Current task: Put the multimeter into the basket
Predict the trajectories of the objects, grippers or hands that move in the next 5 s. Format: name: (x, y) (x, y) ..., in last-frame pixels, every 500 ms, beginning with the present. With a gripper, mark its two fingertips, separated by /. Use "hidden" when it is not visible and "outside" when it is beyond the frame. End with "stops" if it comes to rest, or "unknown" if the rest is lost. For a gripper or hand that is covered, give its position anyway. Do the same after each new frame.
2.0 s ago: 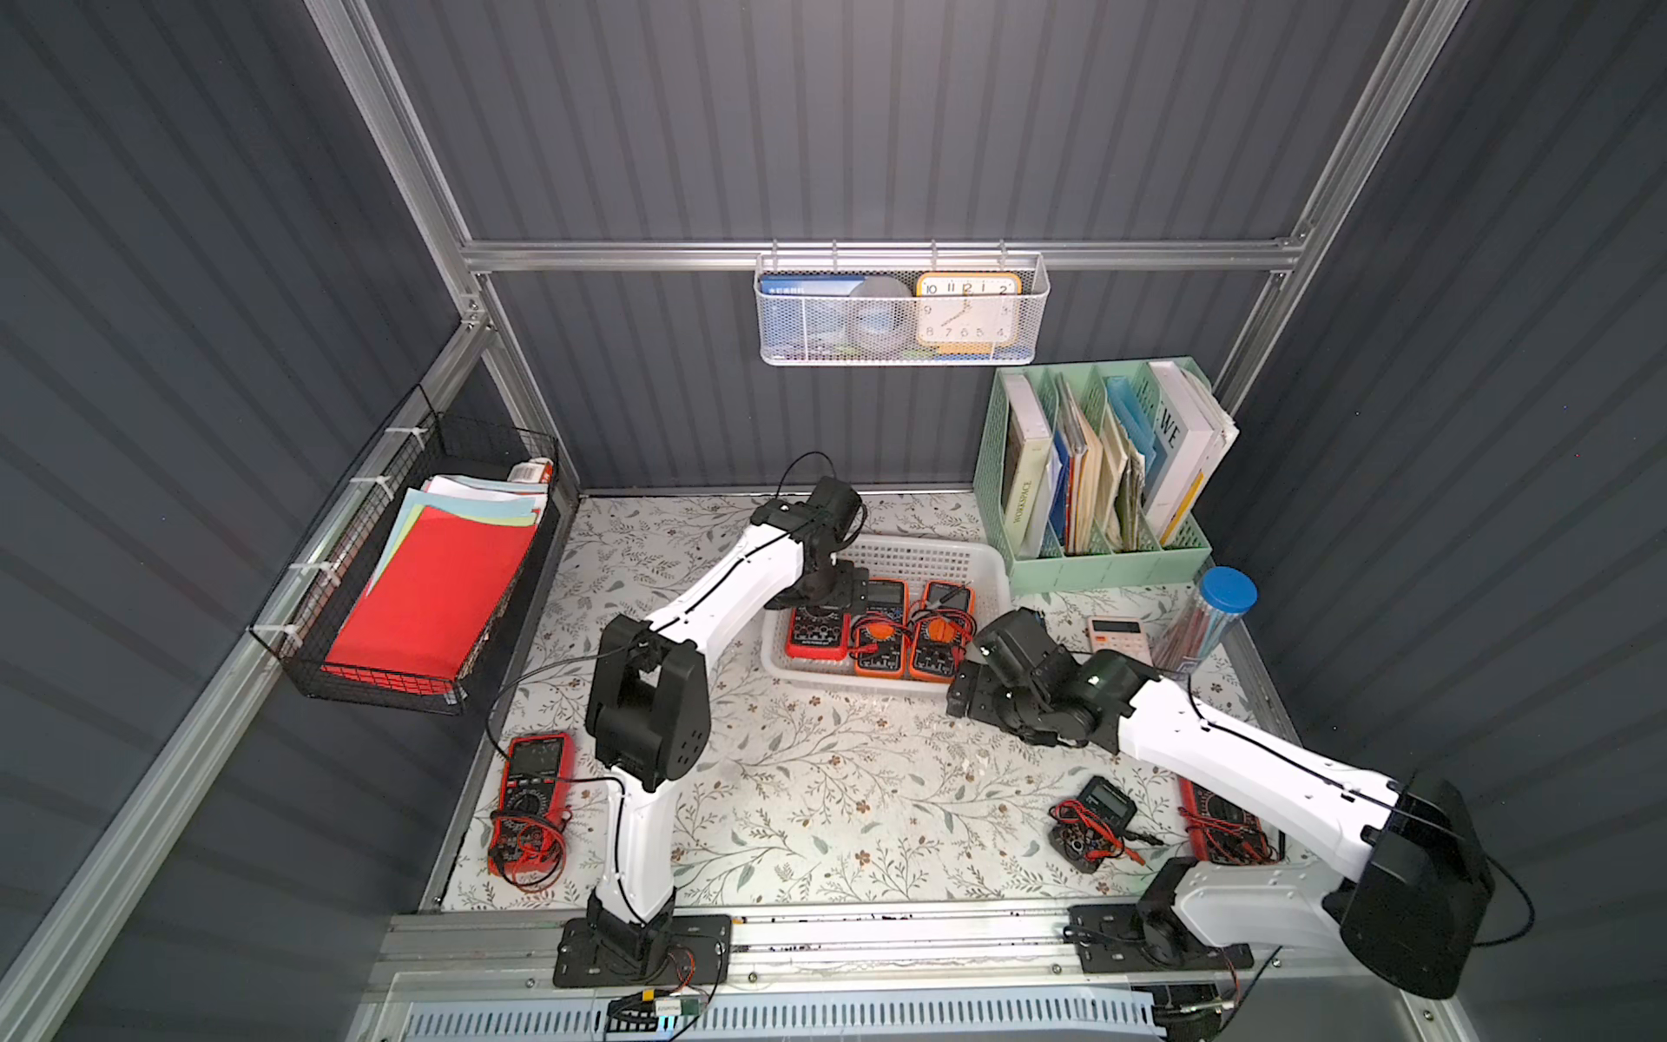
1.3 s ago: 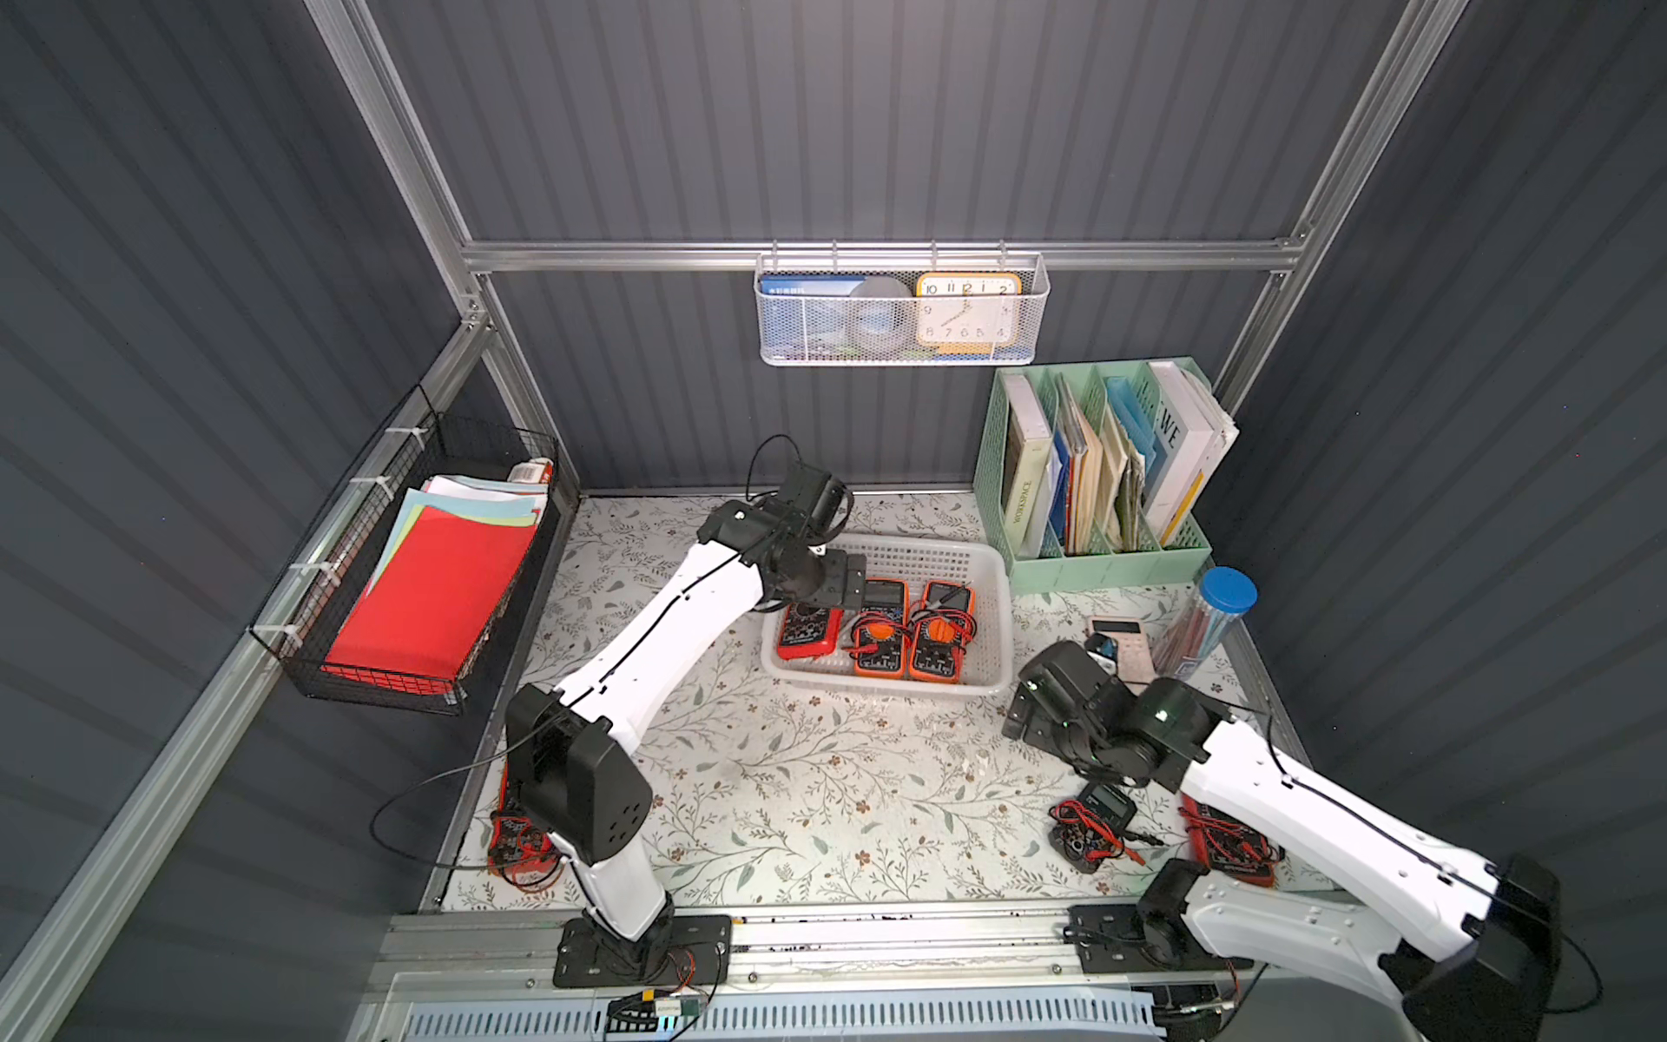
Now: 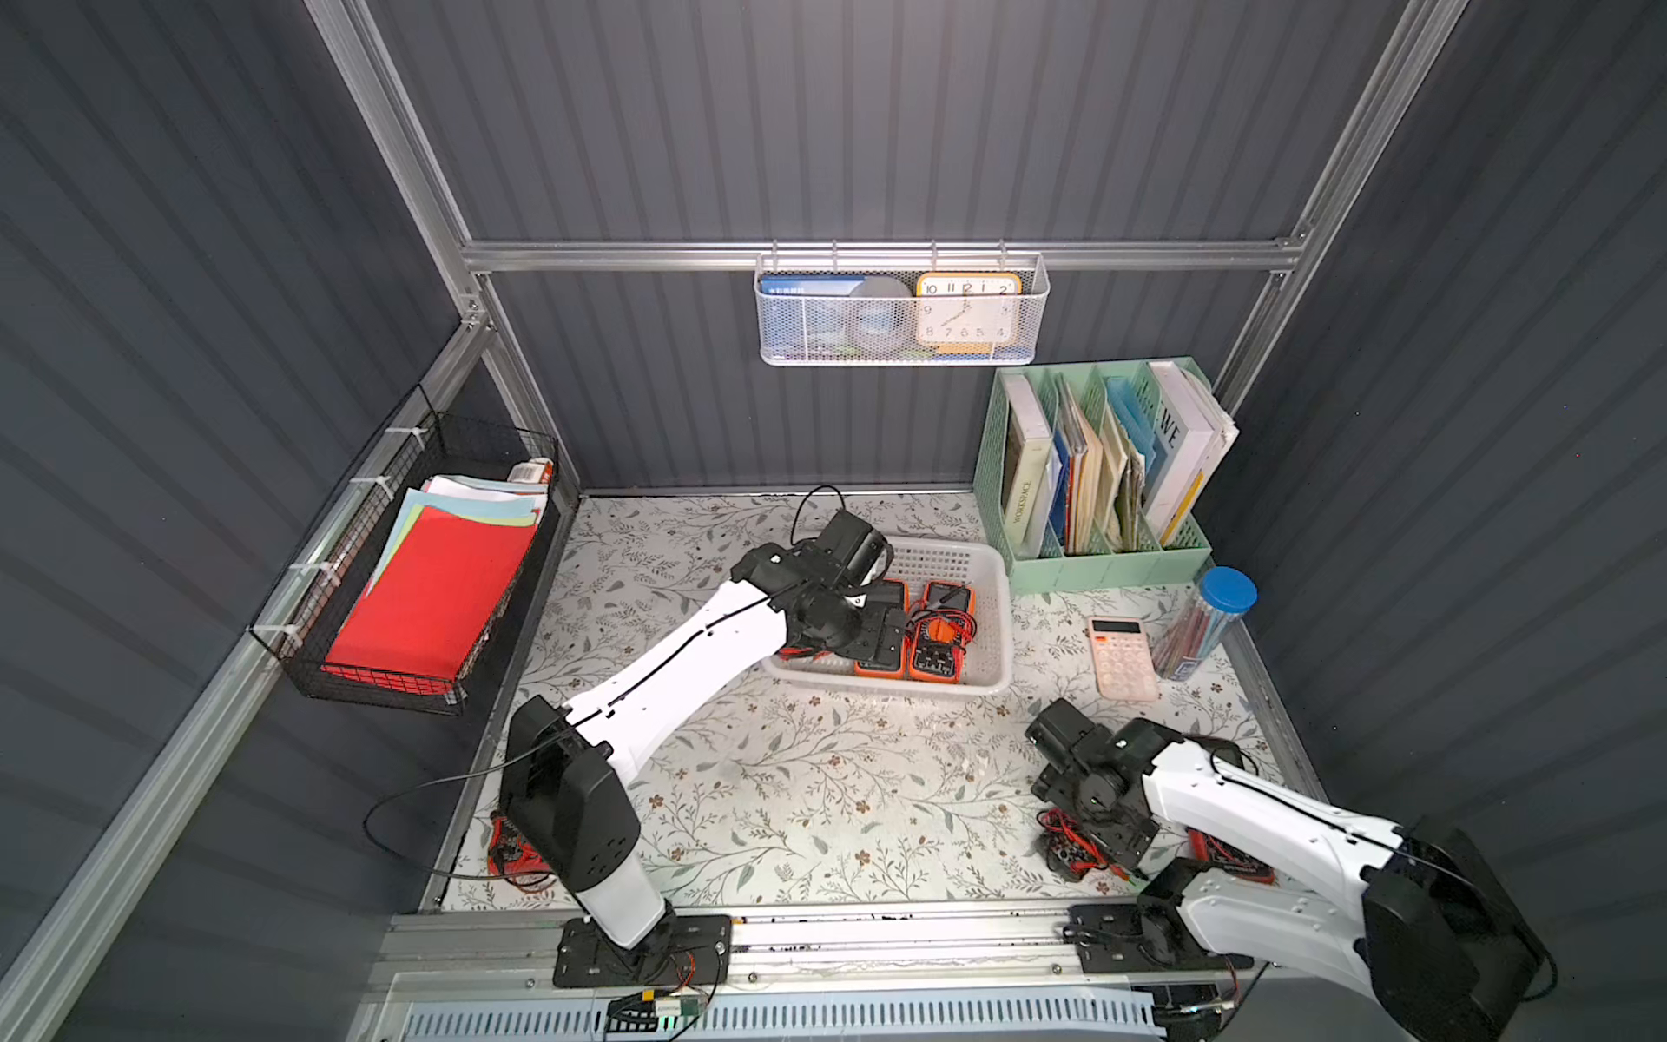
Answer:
small black multimeter with leads: (1081, 828) (1058, 815) (1031, 754) (984, 663) (924, 610) (888, 617) stops
robot's left gripper: (830, 635)/(895, 647) (828, 634)/(894, 646) (821, 635)/(888, 647) (770, 622)/(836, 624) (744, 620)/(811, 619) (744, 621)/(811, 619) (746, 622)/(814, 620) (749, 623)/(816, 620) (750, 618)/(818, 617) (767, 619)/(833, 615) (777, 619)/(841, 615)
robot's right gripper: (1056, 796)/(1117, 842) (1047, 791)/(1088, 825) (1018, 715)/(1060, 743) (961, 623)/(1005, 640) (893, 572)/(936, 576) (860, 589)/(900, 589) (850, 599)/(897, 598) (846, 583)/(904, 582) (930, 556)/(993, 564) (1133, 652)/(1194, 696) (1234, 726)/(1273, 796)

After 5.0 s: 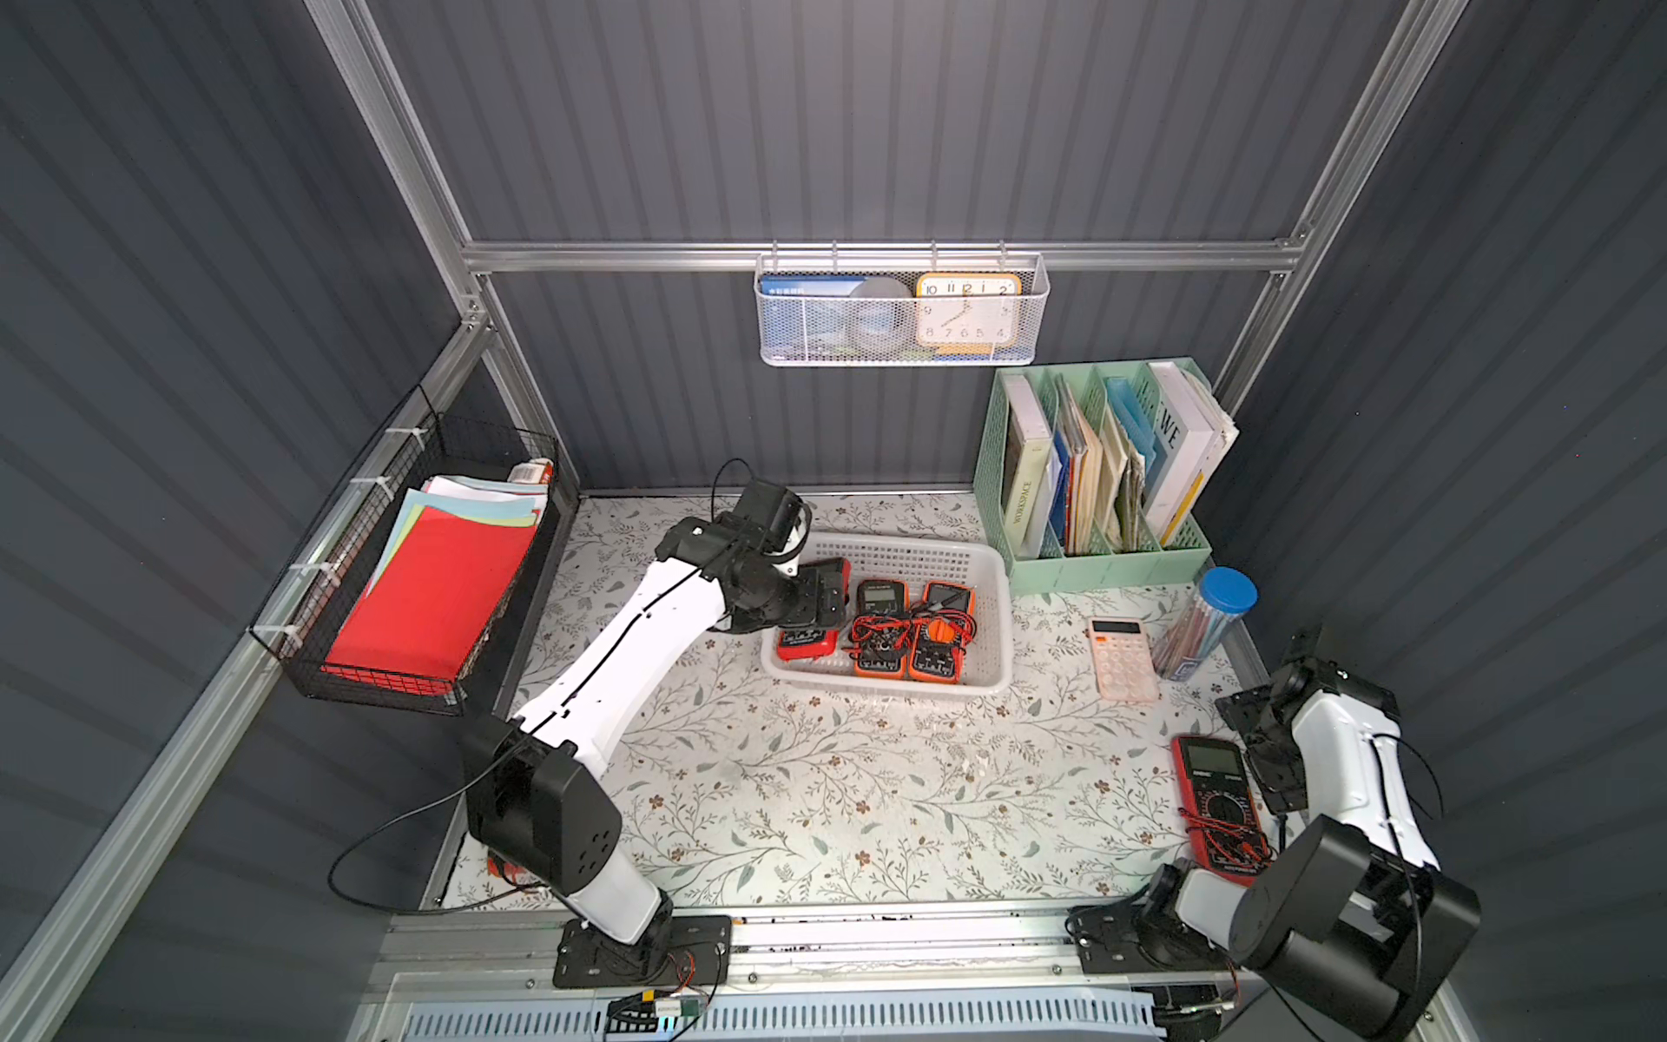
large red multimeter with leads: (1222, 805) (1219, 805) (1185, 792) (1137, 776) (1104, 768) (1104, 768) (1083, 768) (1064, 768) stops
robot's right gripper: (1236, 729)/(1274, 798) (1232, 755)/(1260, 824) (1210, 740)/(1236, 810) (1100, 697)/(1128, 761) (1093, 661)/(1149, 707) (1089, 698)/(1157, 720) (1070, 715)/(1128, 753) (1044, 709)/(1096, 752) (1039, 726)/(1106, 738) (1030, 742)/(1097, 749) (1025, 750)/(1090, 758)

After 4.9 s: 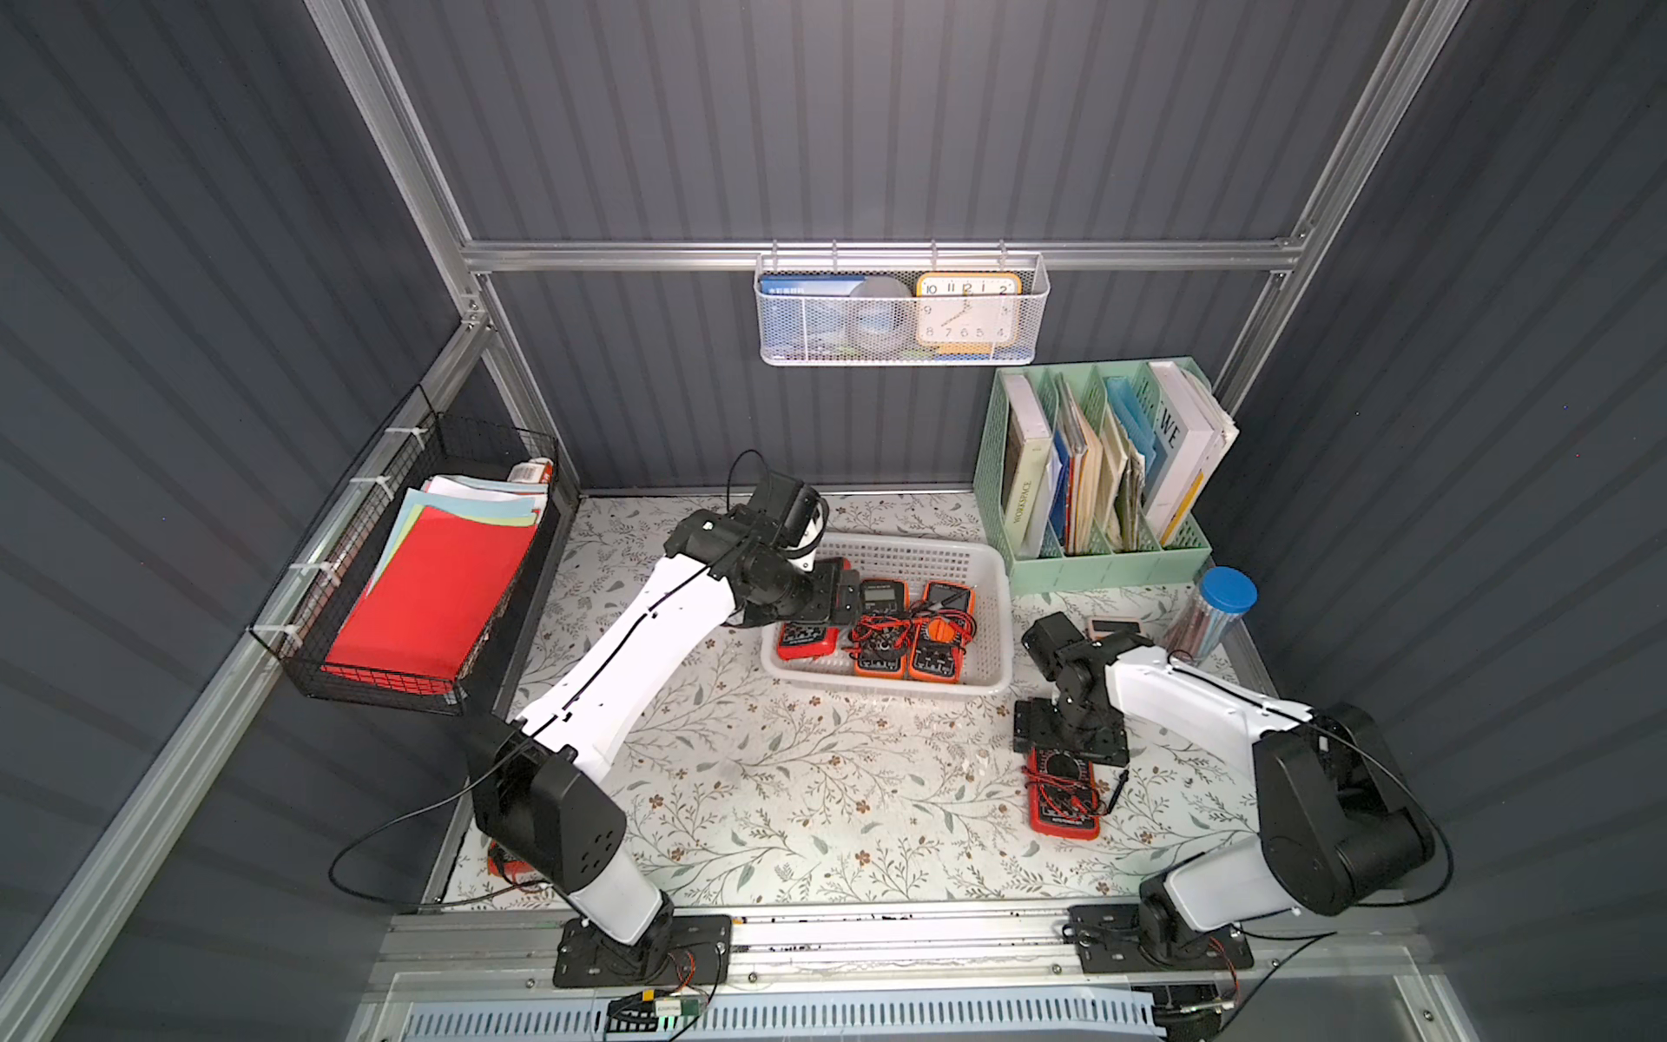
large red multimeter with leads: (1060, 768) (1060, 769) (1060, 764) (1053, 707) (1015, 627) (972, 591) (958, 604) stops
robot's left gripper: (792, 613)/(857, 613) (792, 613)/(858, 613) (795, 614)/(861, 615) (800, 619)/(866, 621) (802, 627)/(866, 629) (799, 625)/(864, 627) (796, 622)/(861, 624) (792, 622)/(859, 624) (751, 634)/(820, 634) (636, 728)/(711, 716) (565, 727)/(641, 728)
robot's right gripper: (1024, 750)/(1091, 758) (1026, 751)/(1089, 759) (1030, 747)/(1090, 759) (1028, 682)/(1089, 698) (987, 600)/(1043, 617) (944, 571)/(997, 585) (932, 588)/(985, 599) (924, 578)/(981, 589) (915, 562)/(973, 574) (878, 662)/(935, 667) (867, 684)/(923, 688)

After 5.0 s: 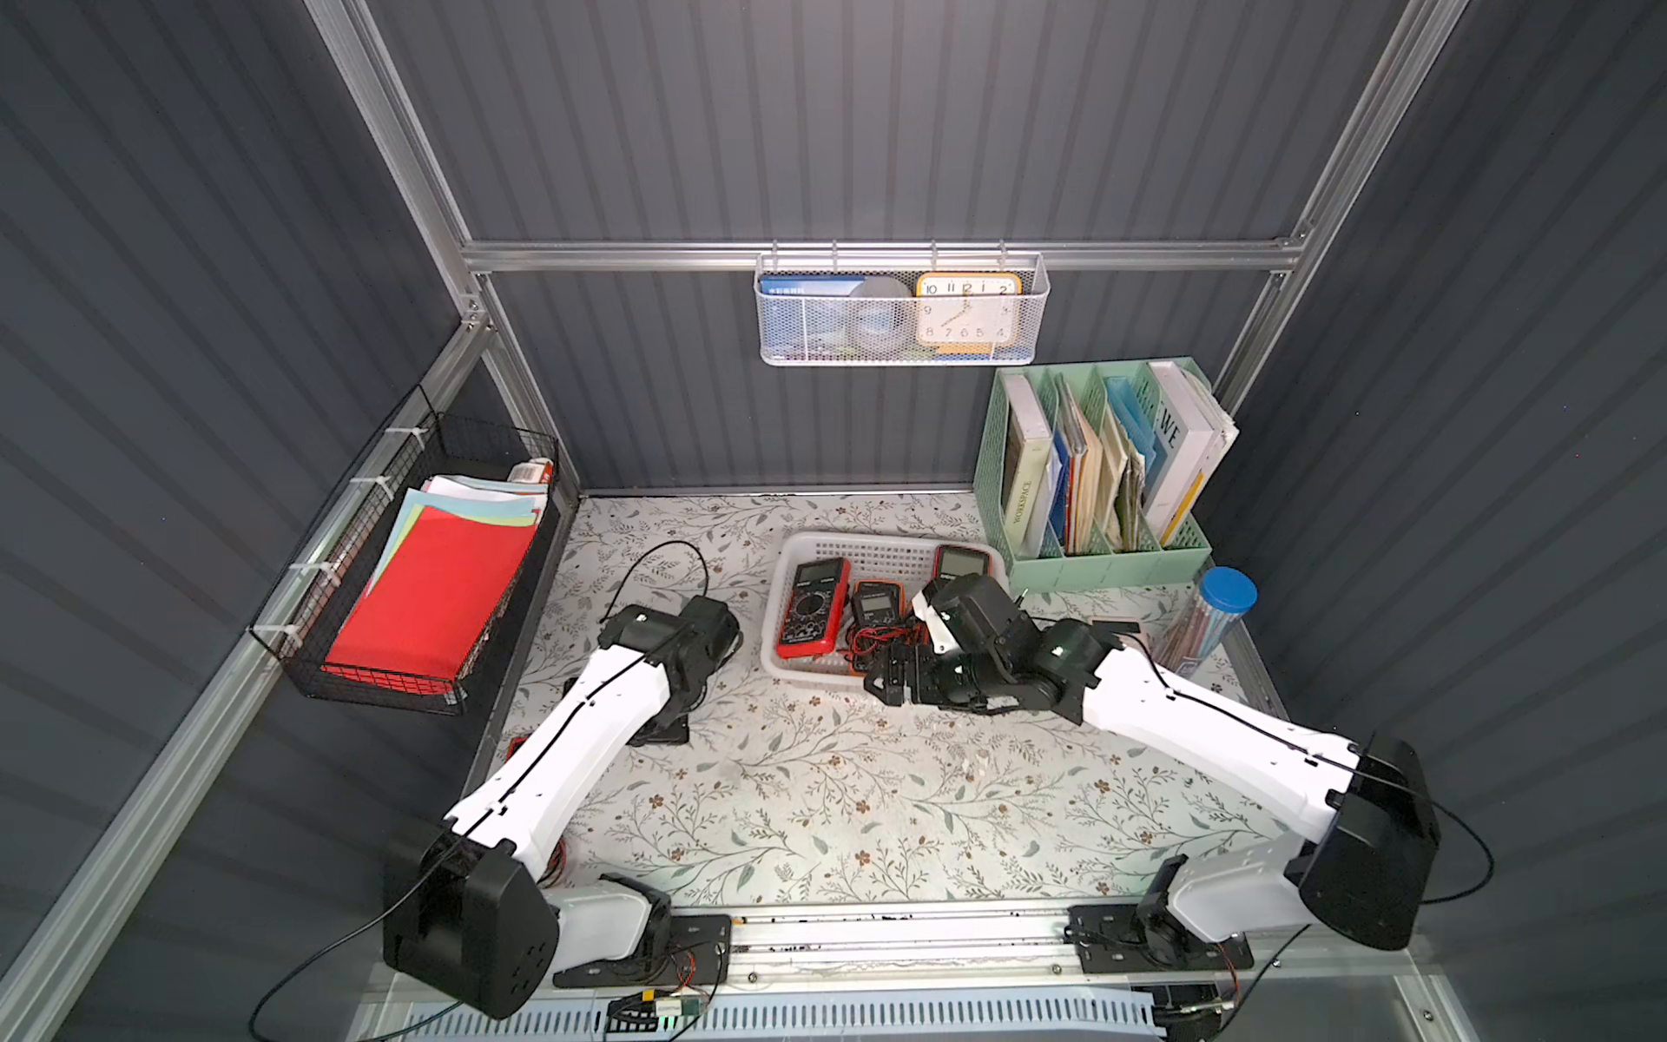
robot's left gripper: (565, 727)/(641, 728) (535, 732)/(603, 749) (519, 730)/(591, 737) (539, 750)/(613, 745) (583, 764)/(659, 752) (550, 824)/(615, 757) (490, 875)/(530, 783) (523, 904)/(538, 820) (532, 892)/(538, 812) (558, 905)/(553, 826) (520, 896)/(503, 822)
robot's right gripper: (867, 684)/(923, 688) (869, 680)/(925, 684) (872, 677)/(929, 681) (874, 672)/(930, 678) (883, 663)/(939, 670) (884, 671)/(941, 676) (896, 670)/(953, 673) (913, 671)/(972, 672) (917, 674)/(977, 674) stops

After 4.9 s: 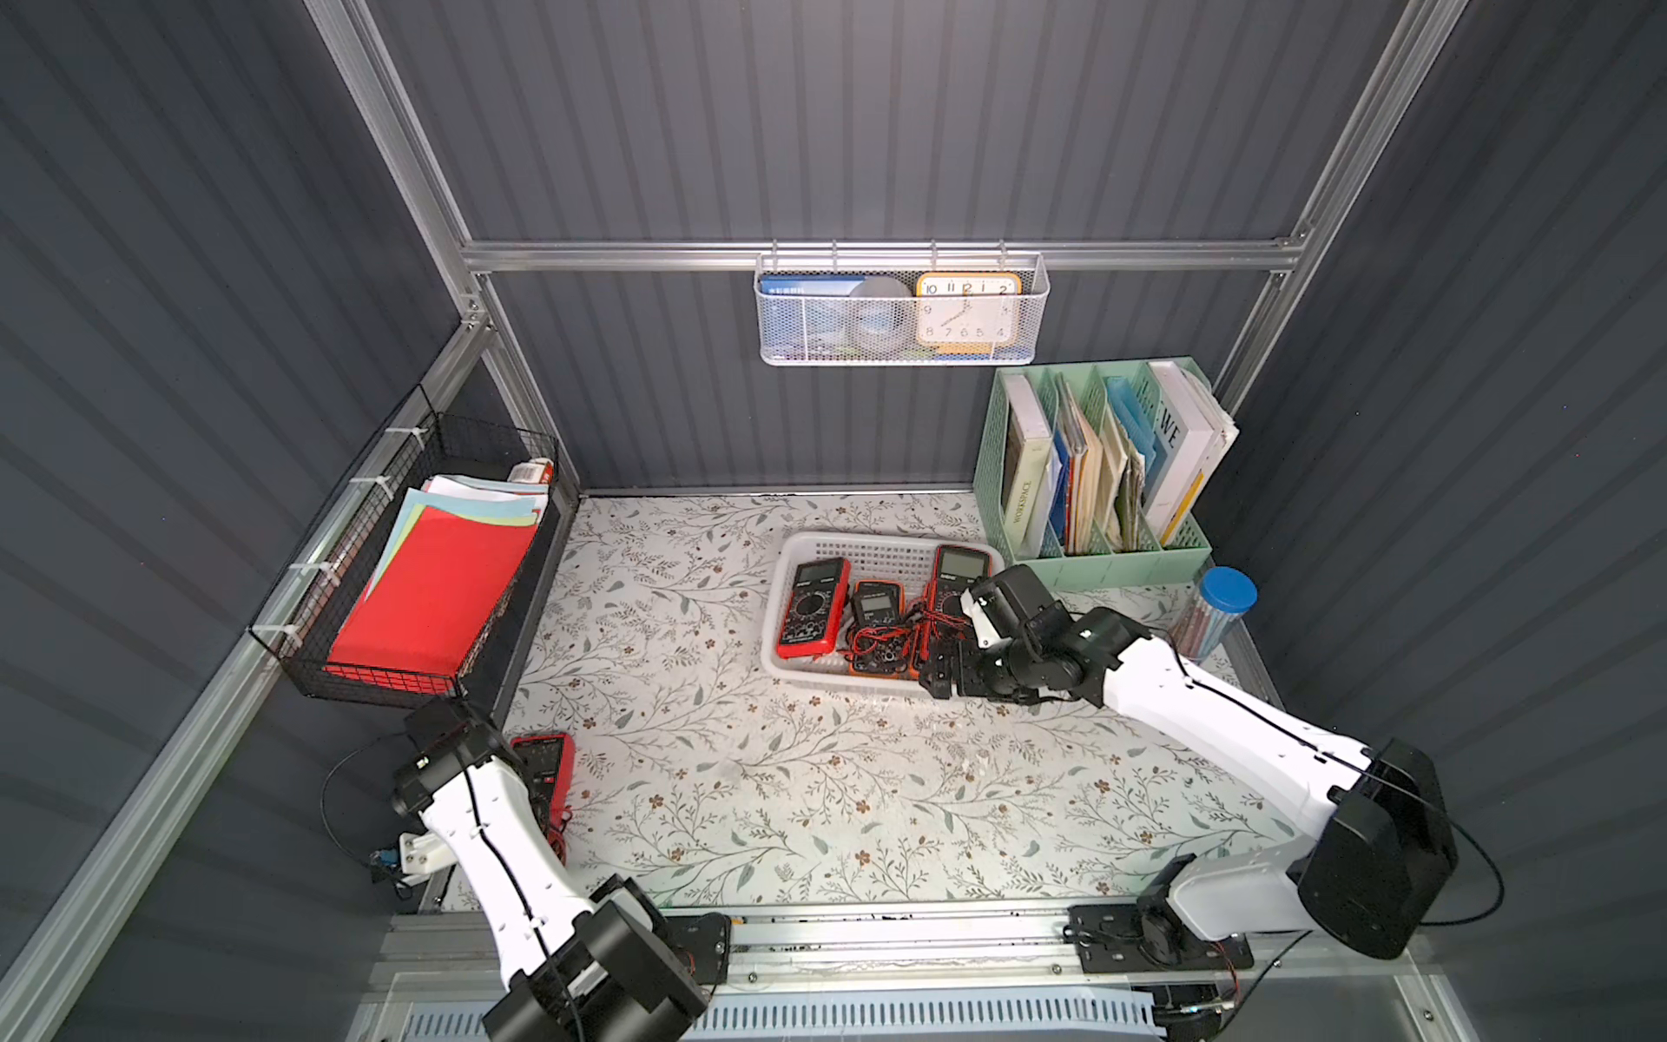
red multimeter with coiled leads: (531, 805) (531, 805) (531, 800) (563, 776) (607, 737) (692, 696) (713, 686) (714, 685) (715, 688) (727, 703) (727, 703)
robot's left gripper: (525, 892)/(510, 817) (523, 889)/(497, 823) (528, 877)/(504, 814) (563, 852)/(549, 786) (595, 815)/(591, 747) (656, 758)/(672, 694) (663, 688)/(716, 643) (679, 657)/(742, 655) (675, 679)/(735, 664) (692, 710)/(750, 686) (676, 686)/(741, 690)
robot's right gripper: (922, 679)/(981, 682) (935, 673)/(993, 678) (946, 663)/(1004, 670) (959, 648)/(1016, 656) (963, 641)/(1021, 650) (962, 636)/(1020, 645) (957, 639)/(1014, 649) (958, 665)/(1012, 678) stops

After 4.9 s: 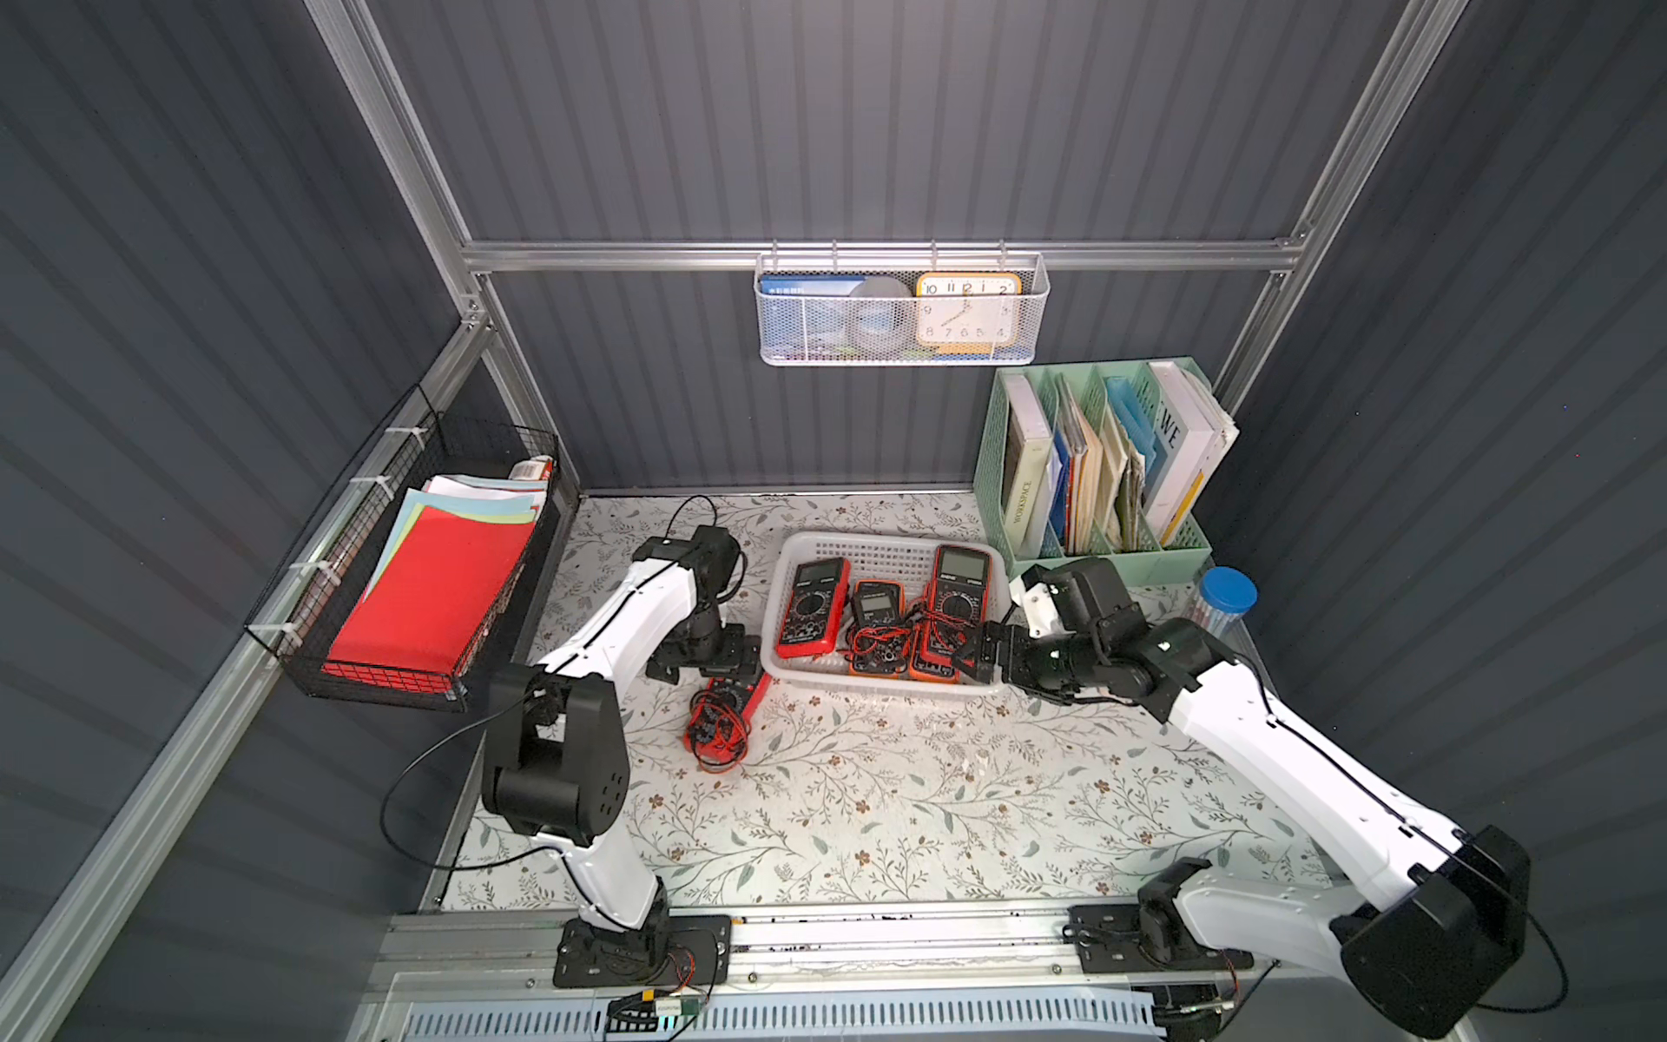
red multimeter with coiled leads: (727, 703) (727, 703) (727, 703) (726, 703) (724, 657) (879, 597) (889, 607) stops
robot's left gripper: (679, 680)/(744, 681) (683, 700)/(746, 712) (692, 716)/(753, 727) (700, 726)/(752, 730) (688, 675)/(745, 673) (841, 606)/(896, 614) (859, 602)/(911, 606) (859, 601)/(920, 604) (860, 568)/(925, 569) (821, 532)/(893, 536) (698, 586)/(767, 602)
robot's right gripper: (954, 660)/(1007, 674) (947, 664)/(1000, 679) (947, 663)/(1001, 678) (948, 662)/(1002, 677) (956, 644)/(1011, 660) (986, 610)/(1040, 636) (1000, 623)/(1052, 652) (1002, 621)/(1054, 650) (1001, 620)/(1053, 649) (1004, 615)/(1057, 642) (1098, 581)/(1166, 607)

